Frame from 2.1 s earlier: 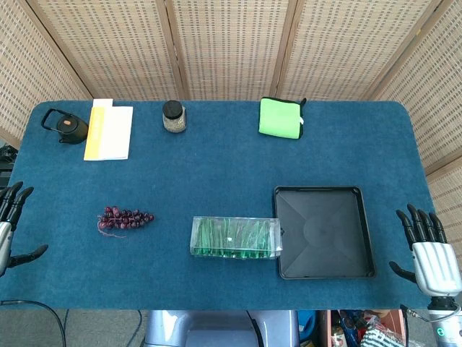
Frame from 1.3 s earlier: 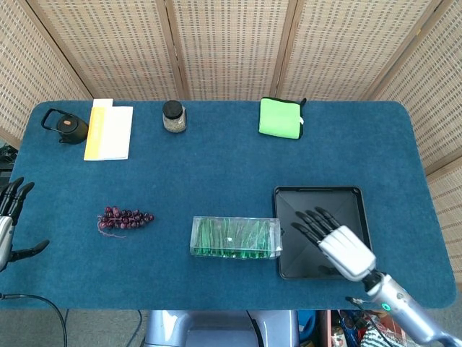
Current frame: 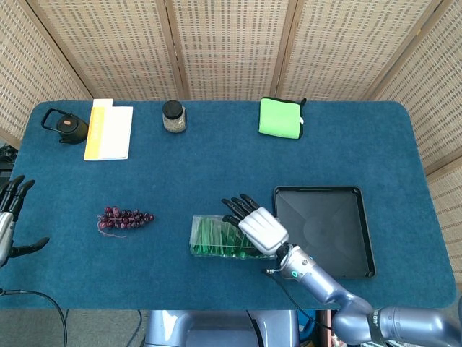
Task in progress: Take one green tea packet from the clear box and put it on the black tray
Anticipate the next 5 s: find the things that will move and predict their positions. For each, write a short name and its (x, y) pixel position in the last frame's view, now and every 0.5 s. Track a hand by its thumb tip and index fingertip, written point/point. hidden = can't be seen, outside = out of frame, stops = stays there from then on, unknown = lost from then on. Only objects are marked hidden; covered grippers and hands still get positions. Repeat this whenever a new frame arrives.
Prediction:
clear plastic box with hinged lid: (235, 236) (234, 236) (234, 235) (234, 232) (235, 233) (236, 230) (236, 230) (236, 228) (237, 218) stops
left robot hand: (49, 238)/(35, 181) (47, 238)/(32, 180) (45, 236)/(28, 179) (43, 235)/(25, 177) (44, 234)/(27, 176) (45, 235)/(29, 177) (47, 235)/(31, 177) stops
right robot hand: (244, 251)/(223, 219) (239, 237)/(224, 216) (245, 222)/(233, 202) (246, 216)/(238, 202) (247, 216)/(239, 205) (249, 214)/(241, 202) (256, 220)/(235, 186) (254, 216)/(232, 167) (254, 206)/(235, 155) (249, 214)/(225, 169) (240, 237)/(215, 212)

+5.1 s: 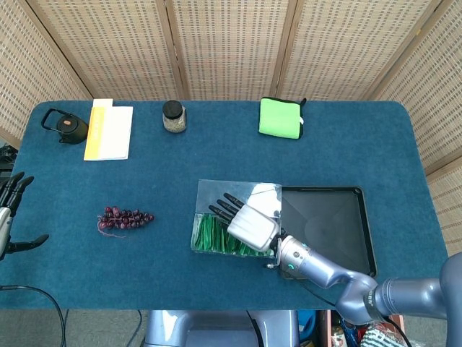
right robot hand: (239, 240)/(214, 218) (241, 236)/(224, 219) (241, 232)/(227, 217) (241, 233)/(228, 218) (242, 234)/(231, 220) (243, 235)/(234, 222) (243, 235)/(235, 223) (243, 236)/(237, 226) (243, 236)/(238, 227) (243, 235)/(237, 227) (242, 232)/(233, 222)

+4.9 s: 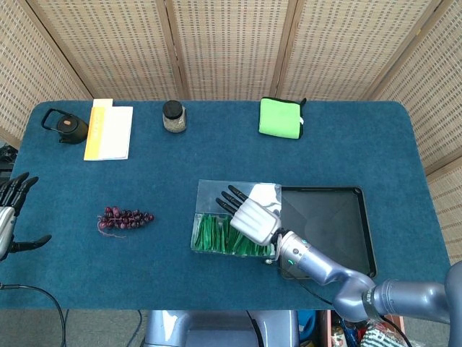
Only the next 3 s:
green tea packet: (240, 238) (242, 229) (269, 208) (327, 204) (333, 225) (320, 233) (320, 233)
right robot hand: (243, 233)/(234, 223) (245, 223)/(234, 210) (278, 200)/(270, 186) (342, 196)/(336, 183) (348, 217)/(338, 199) (351, 226)/(327, 183) (352, 231)/(345, 181)

